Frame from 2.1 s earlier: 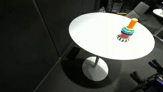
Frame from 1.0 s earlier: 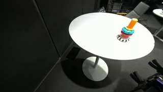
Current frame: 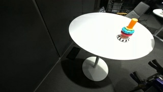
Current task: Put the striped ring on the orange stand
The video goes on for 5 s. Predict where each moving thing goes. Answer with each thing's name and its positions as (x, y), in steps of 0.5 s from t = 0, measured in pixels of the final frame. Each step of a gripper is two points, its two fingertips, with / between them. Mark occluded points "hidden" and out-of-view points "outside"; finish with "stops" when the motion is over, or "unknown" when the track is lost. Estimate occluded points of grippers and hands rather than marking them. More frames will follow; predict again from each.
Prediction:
gripper: outside outside outside outside outside/(156, 14) outside/(154, 15) outside/(154, 15) outside/(151, 20) (158, 22)/(146, 23) (151, 24)/(140, 25) (143, 26)/(132, 26)

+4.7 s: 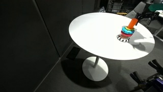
gripper: (148, 25)/(136, 25) (140, 26)/(129, 26) (136, 28)/(126, 27) (136, 28)/(126, 27) (136, 28)/(126, 28) (137, 29)/(127, 29) (138, 29)/(128, 29) (139, 29)/(129, 29) (139, 30)/(130, 29) (138, 30)/(128, 30) (135, 30)/(126, 29)

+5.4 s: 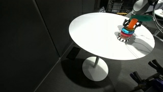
orange stand with stacked rings: (128, 31) (128, 32) (129, 32) (129, 32) (130, 33) (130, 33) (131, 33) (131, 33) (132, 33) stops
gripper: (134, 29)/(125, 29) (135, 30)/(125, 30) (136, 32)/(126, 32) (136, 33)/(126, 32) (136, 33)/(126, 33) (136, 33)/(126, 33) (136, 34)/(126, 33) (136, 34)/(126, 34) (136, 34)/(126, 34) (135, 35)/(126, 34) (132, 35)/(129, 35)

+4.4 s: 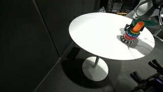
gripper: (136, 34)/(126, 34) (132, 35)/(128, 34) (131, 34)/(130, 34) (133, 34)/(129, 34) (136, 34)/(127, 33) (137, 34)/(127, 33) (135, 34)/(127, 34) (132, 34)/(129, 34) (132, 34)/(130, 34) (135, 34)/(128, 33) (137, 33)/(127, 33)

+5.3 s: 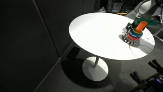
small black-and-white striped ring: hidden hidden hidden hidden hidden hidden hidden hidden (138, 19) (140, 17) (143, 14)
gripper: (137, 34)/(127, 33) (136, 34)/(127, 33) (136, 34)/(127, 33) (136, 35)/(127, 34) (133, 35)/(129, 34) (132, 35)/(131, 35) (132, 33)/(131, 33) (134, 28)/(132, 28) (135, 22)/(134, 22) (137, 15)/(136, 15) (140, 13)/(138, 13)

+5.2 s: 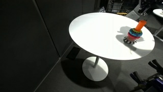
small black-and-white striped ring: (144, 14) (147, 16) (146, 19) (145, 21) (144, 22) (143, 22) stops
gripper: (141, 13)/(139, 13) (144, 15)/(143, 15) (143, 18)/(142, 18) (142, 20)/(140, 20) (143, 21)/(139, 21) (147, 20)/(137, 20) (147, 20)/(136, 20) (146, 20)/(135, 20) (146, 22)/(135, 22) stops

